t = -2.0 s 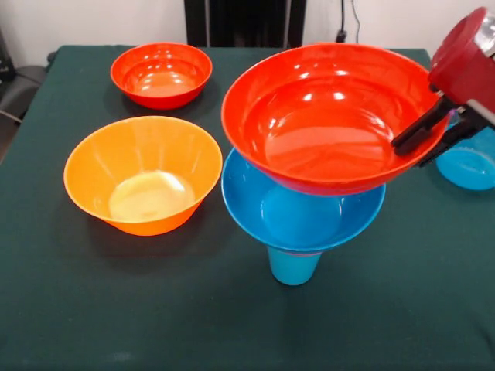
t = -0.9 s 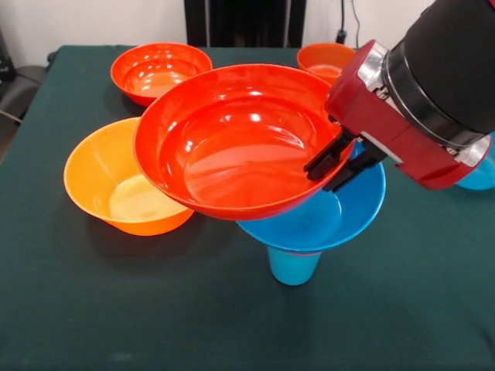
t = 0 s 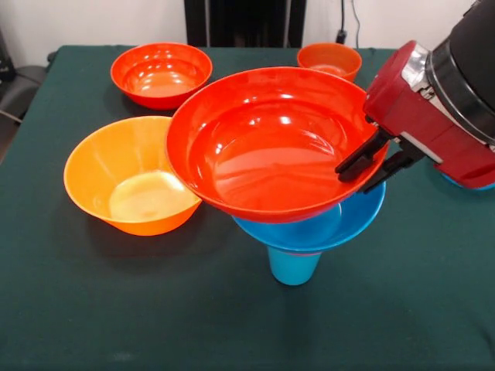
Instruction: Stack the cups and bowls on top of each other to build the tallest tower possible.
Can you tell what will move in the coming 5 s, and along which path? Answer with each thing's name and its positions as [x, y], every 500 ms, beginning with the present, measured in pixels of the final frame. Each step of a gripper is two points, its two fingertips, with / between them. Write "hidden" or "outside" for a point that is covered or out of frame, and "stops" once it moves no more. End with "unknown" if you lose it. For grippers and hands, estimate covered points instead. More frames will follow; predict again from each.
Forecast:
large red bowl: [278, 145] [311, 146] [338, 147] [350, 150] [336, 156] [321, 165] [309, 169] [293, 175] [289, 176] [287, 178] [309, 176]
robot gripper: [339, 175]/[360, 192] [371, 175]/[394, 192] [397, 176]/[420, 193] [407, 179]/[430, 195] [393, 186]/[415, 202] [377, 195]/[400, 211] [366, 198]/[388, 215] [349, 204]/[371, 220] [343, 206]/[366, 222] [342, 206]/[364, 223] [364, 198]/[386, 214]

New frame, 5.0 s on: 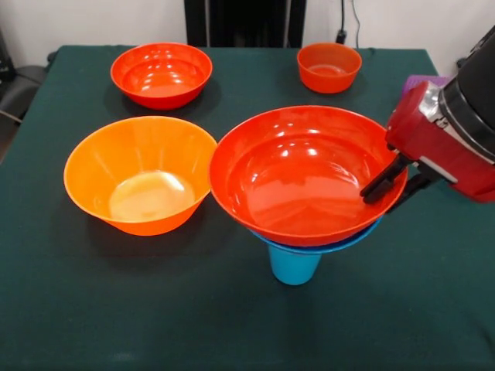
large red bowl: [309, 176] [316, 171] [313, 171] [307, 172] [307, 177] [308, 177] [305, 168] [303, 166] [303, 166] [303, 167] [310, 169]

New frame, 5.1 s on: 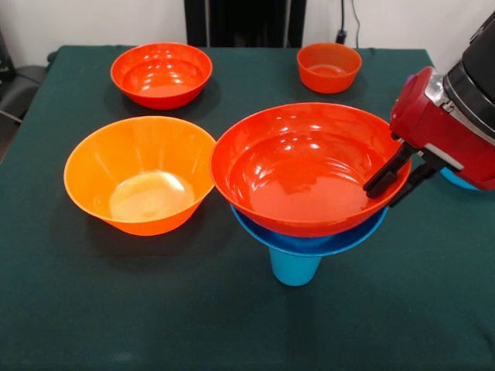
large red bowl: [311, 169] [317, 172] [317, 172] [317, 177] [318, 178] [314, 179] [302, 172] [301, 171] [301, 171] [302, 174] [320, 240]
large blue bowl: [309, 196] [309, 196] [309, 196] [309, 196] [308, 196] [307, 195] [295, 190] [295, 190] [295, 190] [296, 191] [303, 224]
robot gripper: [367, 192]/[388, 207] [373, 193]/[394, 208] [372, 193]/[394, 208] [374, 199]/[396, 213] [374, 200]/[397, 214] [370, 199]/[392, 213] [357, 193]/[378, 208] [356, 193]/[377, 208] [356, 193]/[377, 208] [354, 192]/[380, 209] [341, 183]/[398, 212]

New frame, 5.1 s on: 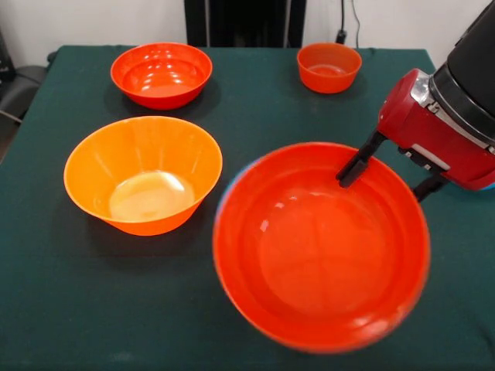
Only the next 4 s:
large red bowl: [322, 247] [327, 254] [317, 240] [291, 178] [289, 173] [288, 175] [288, 175] [293, 167] [309, 141]
large blue bowl: [304, 228] [312, 237] [303, 231] [284, 216] [288, 216] [288, 218] [288, 218] [287, 215] [299, 212]
robot gripper: [340, 182]/[400, 213] [339, 182]/[401, 213] [346, 186]/[391, 209] [355, 187]/[375, 202] [351, 185]/[371, 200] [351, 185]/[372, 201] [352, 185]/[373, 200] [356, 176]/[377, 192] [373, 148]/[393, 163]

